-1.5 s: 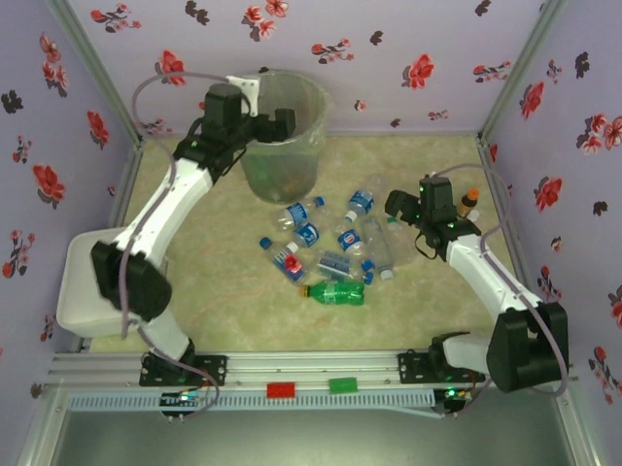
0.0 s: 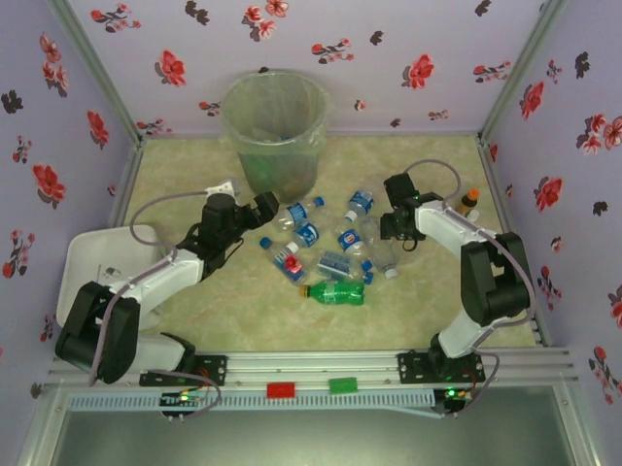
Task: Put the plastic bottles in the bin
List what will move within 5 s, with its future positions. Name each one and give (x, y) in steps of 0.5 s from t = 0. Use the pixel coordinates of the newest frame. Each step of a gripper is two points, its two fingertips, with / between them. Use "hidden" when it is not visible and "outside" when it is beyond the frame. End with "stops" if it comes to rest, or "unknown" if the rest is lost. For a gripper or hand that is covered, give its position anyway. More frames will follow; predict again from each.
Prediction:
clear bottle with green label: (401, 236) (402, 230) (402, 224) (375, 151) (321, 92) (284, 104) (273, 128) (268, 137) stops
bottle with red flower label: (285, 260) (285, 260) (285, 260) (285, 260) (285, 260) (285, 260) (285, 260) (285, 260) (285, 260) (279, 260) (269, 260)
robot's left gripper: (247, 209)/(273, 197) (248, 209)/(273, 197) (246, 209)/(272, 196) (241, 205)/(265, 190) (232, 211)/(255, 195) (227, 213)/(250, 196) (226, 213)/(250, 197) (243, 230)/(270, 218) (263, 253)/(292, 244) (266, 263)/(297, 252) (253, 268)/(284, 257)
robot's right gripper: (390, 233)/(412, 233) (390, 238)/(413, 238) (394, 233)/(414, 234) (370, 150)/(387, 154) (308, 86)/(325, 87) (269, 108)/(286, 105) (258, 105)/(291, 98) (302, 125)/(338, 119) (335, 184)/(371, 180) (342, 182)/(378, 180) (343, 184)/(380, 182)

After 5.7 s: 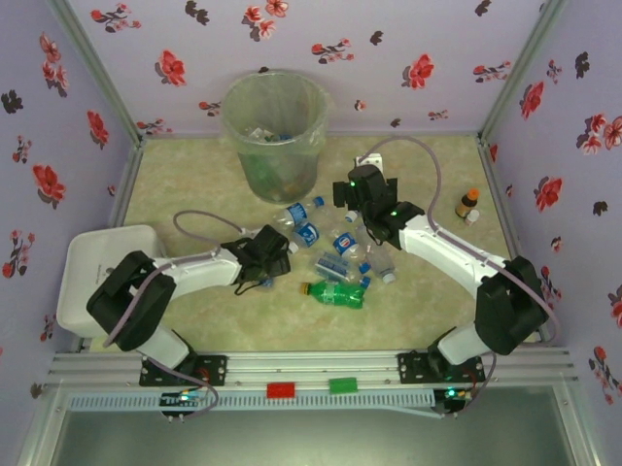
bottle with red flower label: (266, 260) (261, 257) (221, 210) (204, 132) (239, 82) (269, 105) (289, 122) stops
robot's left gripper: (255, 269)/(281, 263) (254, 262)/(270, 257) (208, 218)/(222, 209) (195, 132)/(210, 125) (245, 82)/(260, 80) (289, 99)/(303, 98) (280, 106)/(311, 103) (232, 118)/(267, 114) (218, 194)/(247, 181) (245, 210)/(271, 197) (248, 206)/(274, 192)
robot's right gripper: (344, 185)/(380, 183) (344, 185)/(381, 183) (345, 187)/(382, 185) (347, 197)/(382, 195) (356, 206)/(392, 205) (365, 209)/(401, 208) (368, 208)/(404, 208) (368, 221)/(404, 220) (366, 240)/(400, 238) (368, 249)/(394, 248) (370, 248)/(394, 247)

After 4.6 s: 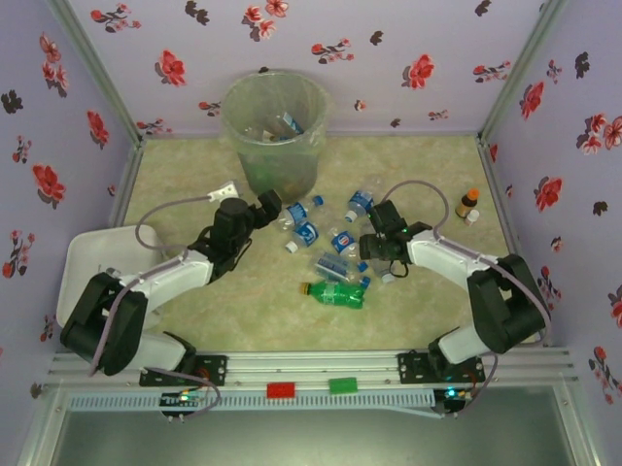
tall clear bottle with white cap: (375, 251) (378, 251) (380, 251) (379, 218) (377, 178) (340, 112) (297, 91) (285, 99) (281, 111) (277, 124) (276, 126)
robot's left gripper: (246, 208)/(273, 194) (248, 205)/(274, 191) (248, 205)/(275, 191) (229, 200)/(255, 183) (200, 210)/(224, 190) (195, 219)/(218, 198) (197, 219)/(221, 201) (196, 221)/(221, 204) (206, 219)/(232, 206) (246, 210)/(275, 206) (294, 210)/(322, 216)
robot's right gripper: (369, 249)/(394, 248) (370, 248)/(394, 248) (371, 247)/(394, 247) (377, 247)/(392, 247) (373, 187)/(387, 190) (334, 105)/(345, 108) (284, 81)/(295, 84) (265, 96)/(294, 101) (275, 93)/(309, 95) (343, 139)/(381, 145) (385, 193)/(421, 202)

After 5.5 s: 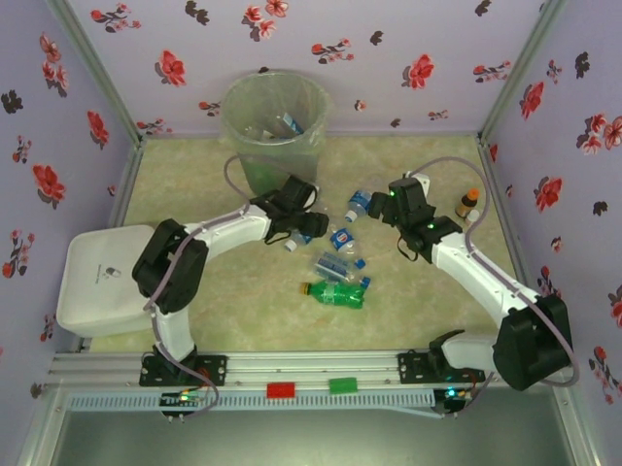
blue-label bottle with white cap: (307, 230) (306, 230) (305, 229) (301, 209) (294, 176) (265, 117) (250, 83) (268, 107) (282, 128) stops
robot's left gripper: (303, 220)/(323, 225) (298, 228)/(318, 234) (296, 230)/(318, 237) (296, 228)/(315, 233) (292, 184)/(311, 189) (236, 89)/(258, 89) (242, 87)/(263, 89) (247, 101)/(277, 104) (232, 104)/(267, 106) (212, 171)/(242, 164) (223, 197)/(246, 184)
robot's right gripper: (381, 201)/(416, 210) (380, 201)/(414, 210) (380, 201)/(414, 210) (382, 199)/(416, 209) (372, 196)/(404, 208) (368, 197)/(399, 209) (369, 199)/(399, 211) (371, 197)/(402, 210) (369, 203)/(399, 215) (356, 195)/(386, 207) (357, 187)/(385, 201)

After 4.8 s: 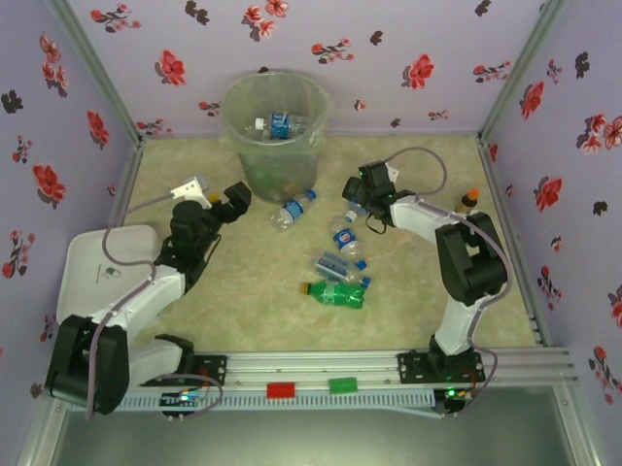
blue-label bottle with white cap: (362, 199) (364, 200) (366, 202) (362, 193) (338, 141) (304, 104) (292, 103) (297, 112) stops
robot's left gripper: (218, 195)/(243, 183) (225, 198)/(247, 184) (225, 202)/(247, 187) (217, 204)/(239, 188) (208, 207)/(229, 189) (210, 213)/(231, 196) (220, 219)/(242, 205) (231, 214)/(253, 203) (256, 209)/(281, 205) (272, 207)/(298, 207) (275, 218)/(301, 221)
robot's right gripper: (354, 189)/(383, 202) (360, 188)/(383, 202) (363, 187)/(377, 196) (363, 187)/(377, 195) (353, 143)/(366, 149) (296, 93)/(310, 96) (275, 81)/(301, 87) (284, 93)/(316, 95) (330, 153)/(366, 153) (351, 185)/(386, 187) (356, 185)/(390, 189)

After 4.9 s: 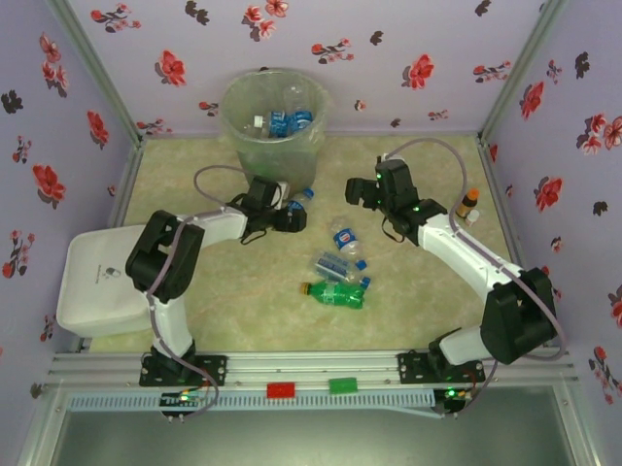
blue-label bottle with blue cap: (293, 210) (294, 210) (294, 216) (279, 185) (249, 94) (244, 85) (248, 117) stops
robot's left gripper: (275, 218)/(302, 220) (281, 220)/(298, 222) (280, 226)/(295, 229) (265, 195)/(281, 198) (232, 110)/(252, 110) (228, 97)/(246, 98) (227, 105)/(258, 107) (222, 126)/(257, 125) (246, 202)/(272, 193) (261, 208)/(286, 196) (262, 208)/(286, 197)
robot's right gripper: (356, 186)/(390, 189) (356, 186)/(390, 191) (358, 190)/(389, 200) (347, 203)/(374, 214) (340, 212)/(367, 222) (343, 211)/(371, 220) (345, 211)/(373, 220) (344, 221)/(375, 227) (337, 230)/(366, 229) (332, 229)/(356, 226) (339, 236)/(360, 231)

